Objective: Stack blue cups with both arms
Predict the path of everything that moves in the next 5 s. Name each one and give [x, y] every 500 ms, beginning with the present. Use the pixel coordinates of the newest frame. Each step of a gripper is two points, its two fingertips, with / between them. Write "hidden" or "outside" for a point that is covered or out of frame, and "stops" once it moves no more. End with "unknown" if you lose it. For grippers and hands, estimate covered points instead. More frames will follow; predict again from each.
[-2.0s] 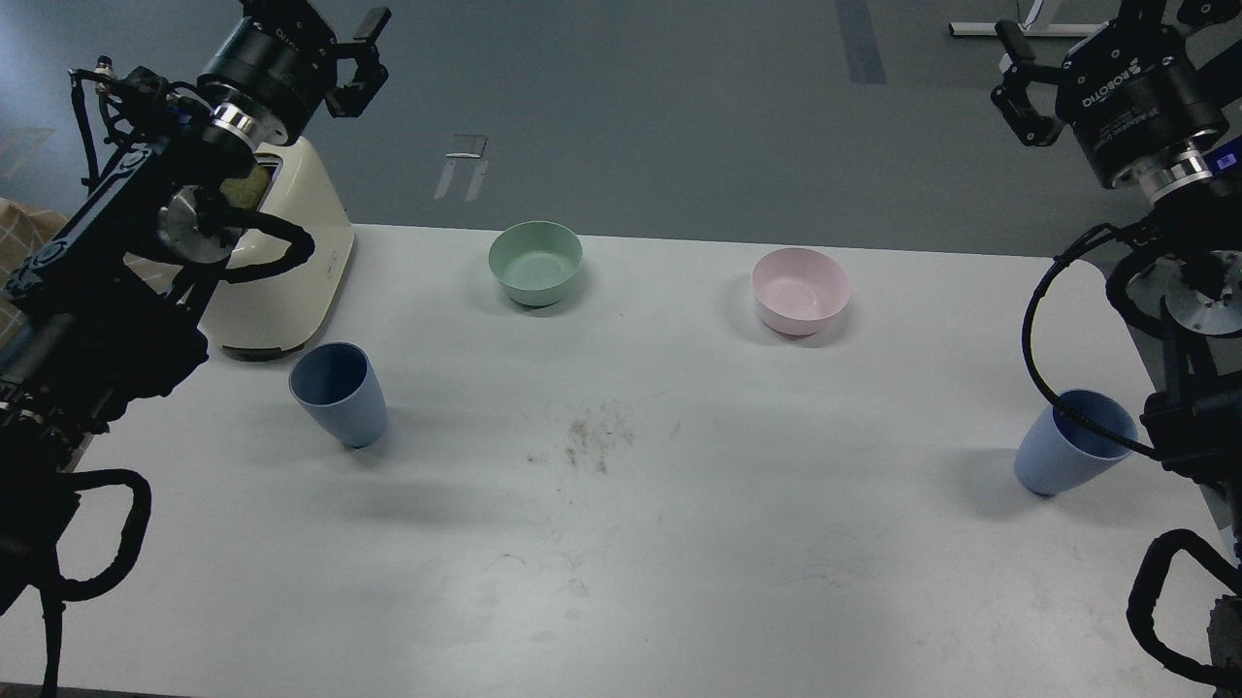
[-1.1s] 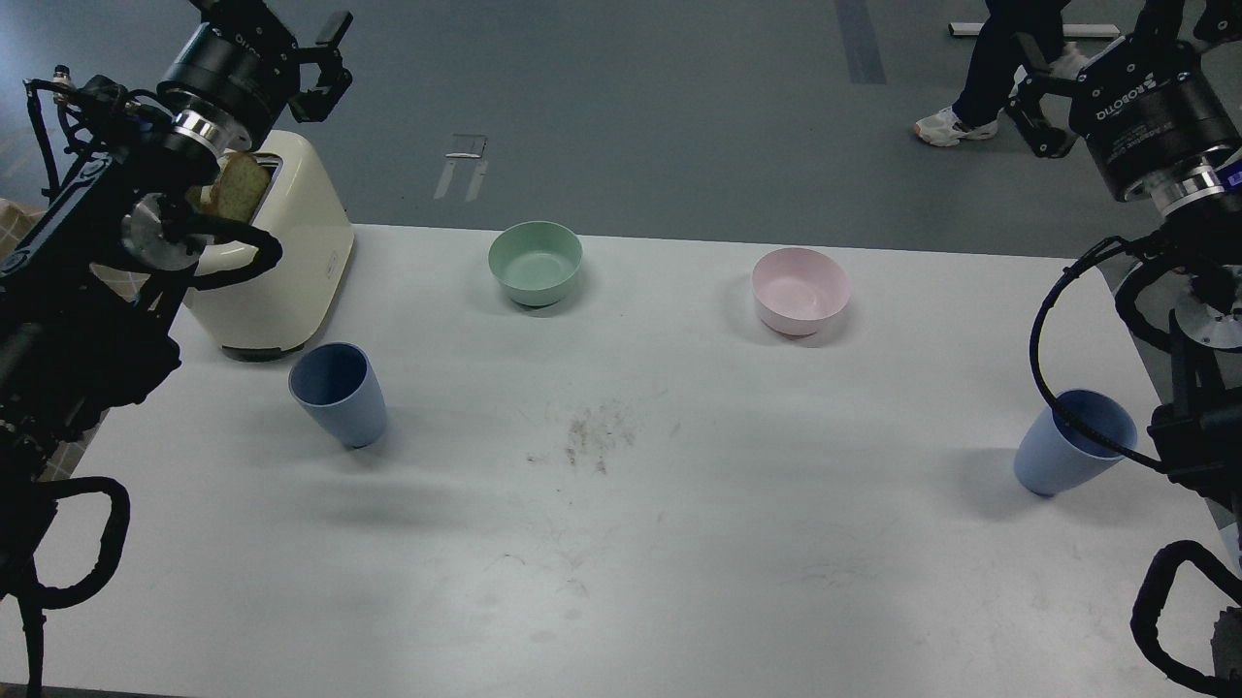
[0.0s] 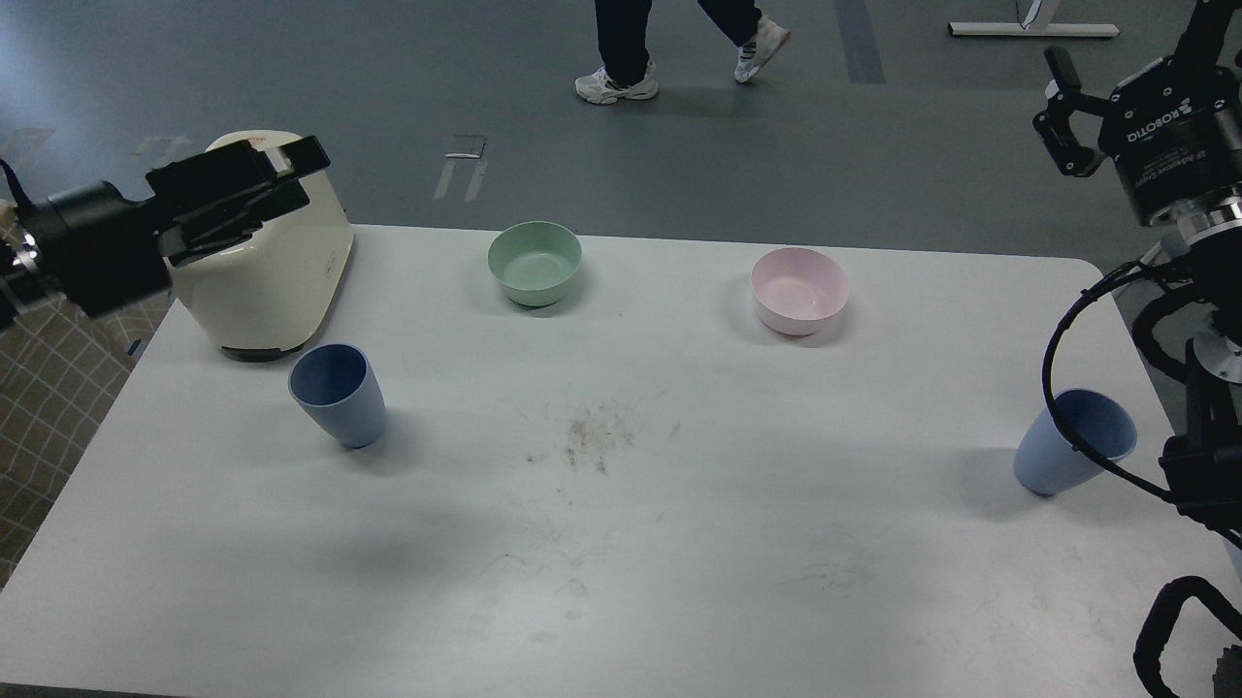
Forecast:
blue cup: [340, 396] [340, 396] [340, 396] [340, 396] [353, 377] [454, 352] [630, 428] [629, 455] stops
robot's left gripper: [317, 150]/[298, 185] [324, 250]/[272, 250] [311, 332]/[260, 320] [325, 365]/[295, 362] [320, 363]/[320, 363] [426, 331]/[426, 331] [625, 391]/[625, 391] [628, 428]/[626, 421] [640, 448]/[622, 400] [697, 296]/[644, 257] outside
robot's right gripper: outside/[1060, 43] outside/[1078, 39] outside/[1097, 33] outside/[1122, 19] outside/[1119, 37] outside/[1138, 61] outside/[1176, 79] outside/[1188, 98] outside/[1188, 108] outside/[1208, 102] outside

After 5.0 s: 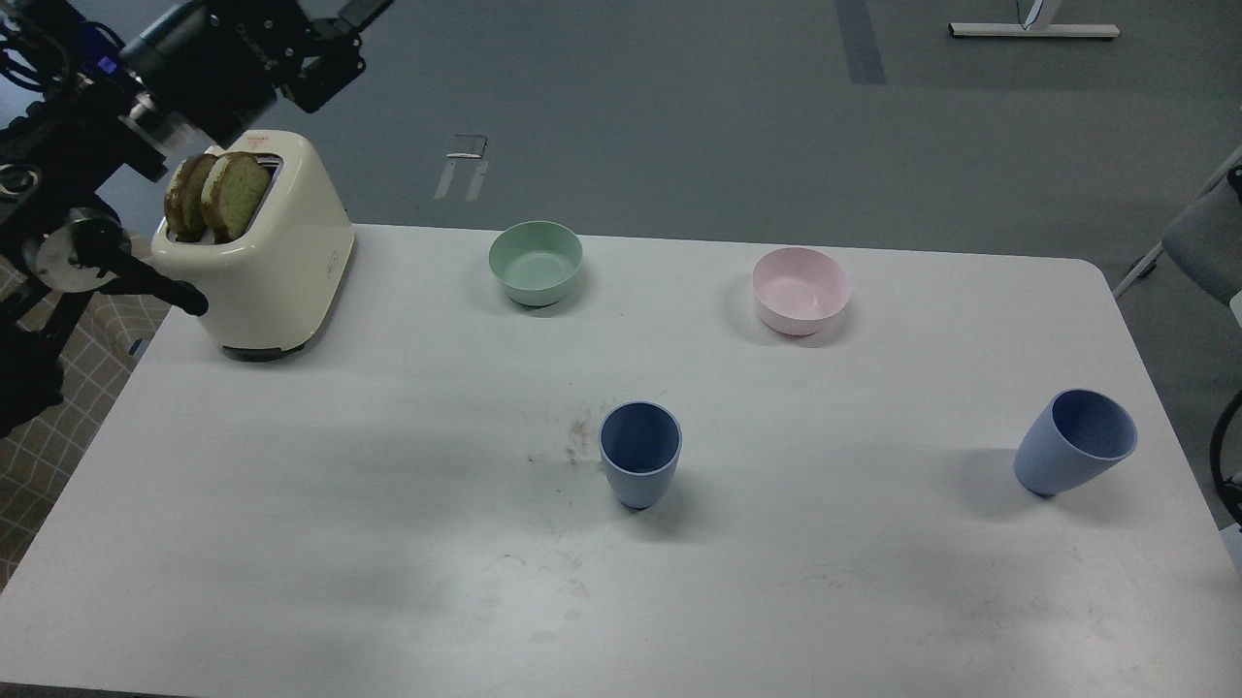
blue cup: [1071, 442] [1071, 442] [1071, 442] [1072, 442] [1076, 439] [1045, 401] [847, 309] [696, 335] [688, 310] [684, 353] [679, 372]
robot's left gripper: outside outside/[211, 56] [158, 7]/[254, 79] [164, 9]/[259, 81] [164, 9]/[259, 81] outside/[256, 74] outside/[269, 61] outside/[265, 55] outside/[265, 47] outside/[273, 38] outside/[278, 37]
robot's right gripper: outside outside/[1233, 188] [1157, 330]/[1235, 358] [1130, 400]/[1170, 410] [1101, 425]/[1111, 428] [1114, 403]/[1114, 403] [915, 299]/[915, 299] [730, 319]/[730, 319] [733, 283]/[733, 283] [724, 322]/[724, 322] [711, 343]/[711, 343]

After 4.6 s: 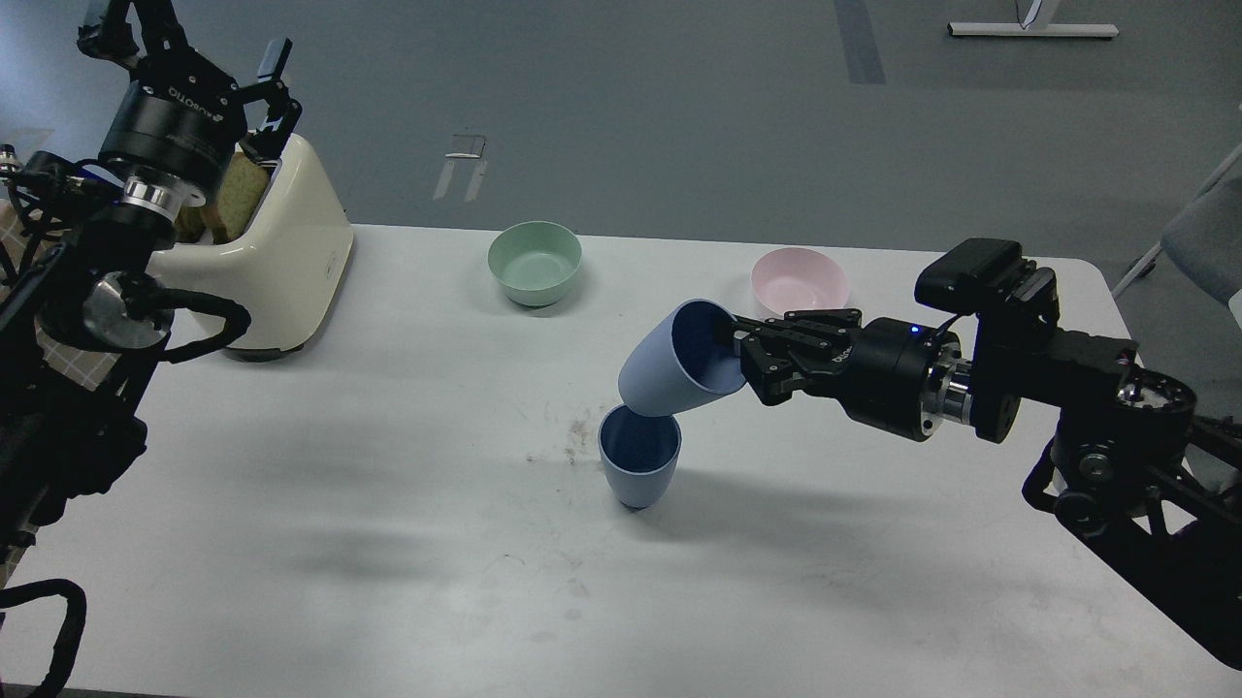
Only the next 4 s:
blue cup: [683, 359] [678, 374] [673, 388] [670, 401] [659, 412] [648, 423] [661, 421] [635, 419] [641, 428]
robot's right gripper: [721, 329]/[721, 329] [709, 349]/[709, 349] [705, 362]/[705, 362] [705, 373]/[707, 371] [701, 377]/[715, 369] [691, 375]/[710, 363] [774, 109]/[837, 115] outside outside/[1196, 44]

